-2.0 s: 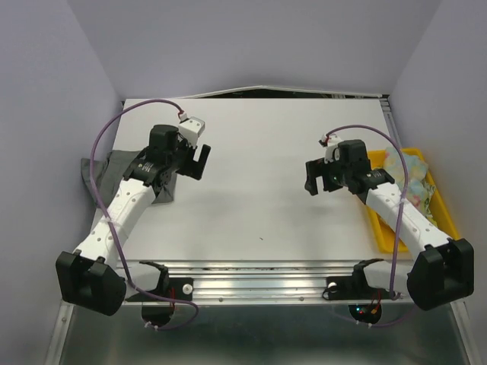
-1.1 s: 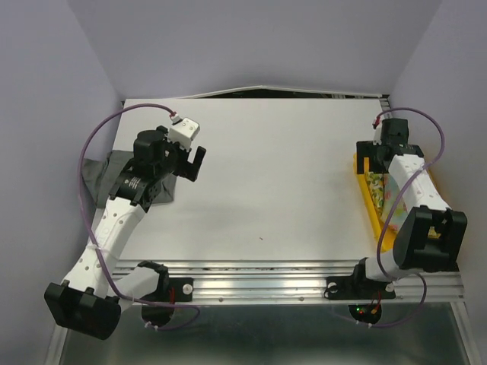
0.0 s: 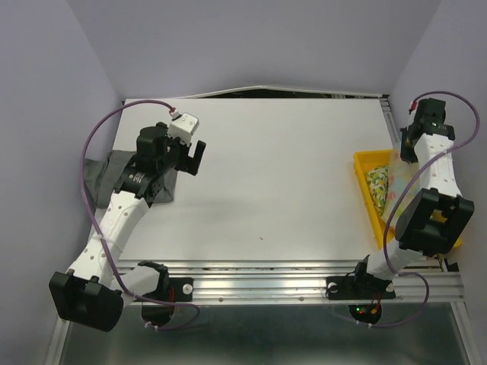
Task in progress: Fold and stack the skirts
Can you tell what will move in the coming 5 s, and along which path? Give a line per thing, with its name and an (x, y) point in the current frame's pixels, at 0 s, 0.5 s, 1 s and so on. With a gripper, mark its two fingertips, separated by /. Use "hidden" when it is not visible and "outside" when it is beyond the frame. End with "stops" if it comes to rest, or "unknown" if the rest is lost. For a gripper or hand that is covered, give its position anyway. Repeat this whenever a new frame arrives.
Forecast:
pastel floral skirt: (404, 186) (404, 185) (404, 186) (405, 179) (404, 159) (338, 158) (277, 207) (274, 213) (272, 191) (266, 189) (273, 195)
robot's left gripper: (177, 144)/(201, 156) (165, 143)/(190, 150) (167, 144)/(191, 149) (170, 144)/(193, 149) (174, 139)/(195, 144) (173, 134)/(194, 140) (178, 159)/(197, 167) (196, 180)/(212, 188) (223, 180)/(234, 198) (251, 199)/(252, 221) (257, 211)/(255, 220)
robot's right gripper: (413, 161)/(414, 161) (411, 115)/(444, 117) (394, 170)/(424, 171) (412, 180)/(412, 180) (419, 119)/(419, 119) (306, 126)/(306, 126) (297, 189)/(297, 189) (301, 195)/(302, 195) (287, 173)/(291, 175) (294, 169)/(311, 170) (308, 200)/(326, 199)

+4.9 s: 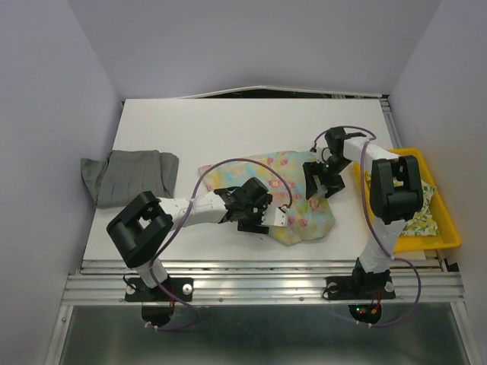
pastel floral skirt: (272, 195) (275, 195) (270, 190) (269, 191) (272, 192) (269, 177) (266, 168) (266, 168) (267, 160) stops
robot's left gripper: (256, 206)/(253, 225) (267, 201)/(267, 201) (248, 184)/(250, 185) (227, 161)/(234, 167) (235, 215)/(239, 222) (222, 164)/(222, 164) (224, 192)/(231, 202) (219, 187)/(226, 197) (224, 184)/(224, 184) (241, 172)/(241, 172) (244, 160)/(244, 160)
robot's right gripper: (307, 197)/(325, 197) (309, 199)/(322, 199) (308, 191)/(324, 189) (315, 191)/(329, 186) (319, 214)/(327, 212) (314, 192)/(314, 192) (303, 199)/(316, 200) (305, 202)/(305, 202) (315, 175)/(315, 175) (321, 172)/(335, 168) (306, 184)/(315, 177)

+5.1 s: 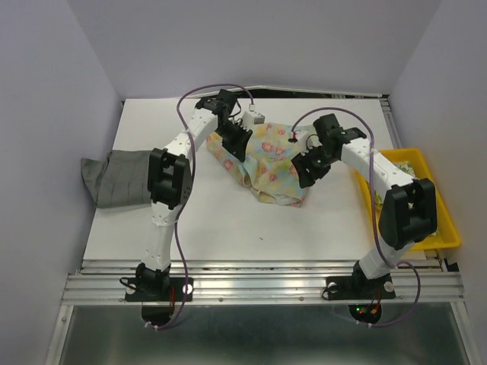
pastel floral skirt: (269, 161) (270, 161) (275, 158) (268, 155) (252, 153) (242, 150) (249, 160) (250, 159) stops
robot's left gripper: (245, 161)/(245, 161) (250, 163)/(250, 163) (244, 160)/(244, 160) (231, 156)/(231, 156) (222, 153)/(222, 153) (232, 119)/(232, 119) (232, 133)/(237, 138) (236, 147)/(242, 152) (245, 162)/(254, 170) (242, 164)/(251, 171) (246, 170)/(254, 178)
robot's right gripper: (300, 186)/(309, 178) (268, 184)/(280, 172) (263, 196)/(276, 184) (287, 176)/(294, 171) (295, 154)/(295, 154) (275, 169)/(275, 169) (276, 178)/(276, 178) stops

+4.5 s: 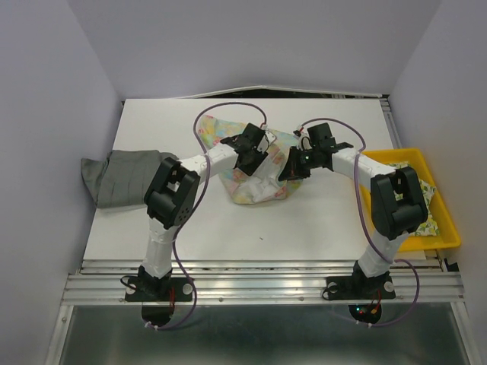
pastel floral skirt: (250, 159) (252, 158) (254, 156) (258, 157) (259, 156) (264, 125) (253, 131) (256, 97) (257, 125) (258, 152) (259, 168)
robot's left gripper: (242, 164)/(251, 171) (246, 170)/(254, 178) (221, 160)/(224, 162) (243, 159)/(243, 159) (212, 161)/(212, 161) (200, 103)/(200, 103) (195, 103)/(195, 103) (208, 51)/(208, 51) (203, 109)/(203, 109) (209, 172)/(209, 172) (200, 184)/(208, 195)
robot's right gripper: (279, 178)/(279, 178) (280, 178)/(280, 178) (289, 178)/(289, 178) (292, 178)/(292, 178) (308, 180)/(308, 180) (319, 116)/(319, 116) (325, 99)/(325, 99) (327, 60)/(327, 60) (324, 95)/(324, 95) (315, 181)/(318, 179) (304, 200)/(318, 184)

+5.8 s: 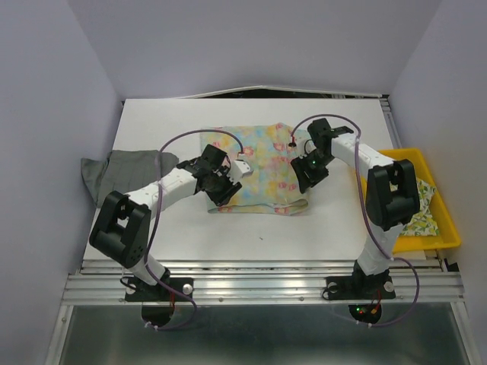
pastel floral skirt: (257, 169) (257, 171) (257, 171) (259, 170) (265, 171) (262, 174) (261, 176) (267, 178) (275, 174) (280, 176) (265, 189)
robot's left gripper: (222, 194)/(228, 202) (224, 197)/(229, 209) (226, 194)/(230, 207) (227, 199)/(227, 199) (220, 196)/(220, 196) (207, 205)/(211, 215) (220, 201)/(223, 206) (210, 203)/(214, 207) (203, 147)/(209, 152) (211, 160)/(218, 164) (216, 168)/(222, 171)
robot's right gripper: (301, 192)/(309, 187) (297, 194)/(308, 190) (300, 178)/(305, 177) (304, 181)/(310, 180) (302, 179)/(319, 175) (302, 185)/(315, 180) (306, 206)/(311, 201) (305, 228)/(309, 222) (291, 157)/(298, 153) (311, 178)/(318, 174) (288, 215)/(294, 211)

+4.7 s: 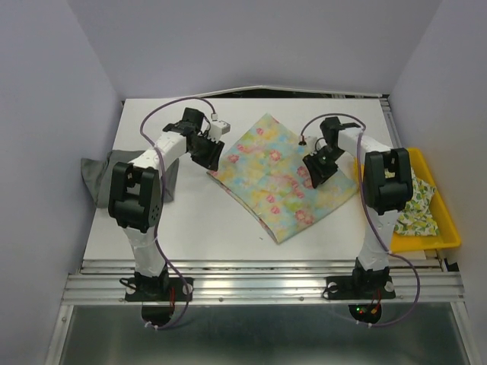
pastel floral skirt: (282, 179) (257, 195) (256, 196) (256, 200) (258, 210) (259, 212) (259, 212) (261, 202) (266, 185) (266, 172) (268, 184)
robot's left gripper: (212, 166)/(218, 170) (216, 161)/(222, 164) (218, 151)/(225, 155) (213, 159)/(220, 163) (217, 175)/(222, 179) (222, 142)/(228, 148) (219, 146)/(225, 151) (217, 154)/(222, 158) (219, 152)/(219, 152) (213, 129)/(213, 129) (212, 151)/(212, 151)
robot's right gripper: (313, 188)/(319, 184) (280, 222)/(286, 218) (272, 181)/(278, 176) (278, 180)/(284, 175) (283, 198)/(289, 191) (303, 138)/(310, 130) (300, 154)/(305, 146) (301, 153)/(302, 152) (302, 138)/(302, 138) (308, 117)/(308, 117) (314, 143)/(314, 143)

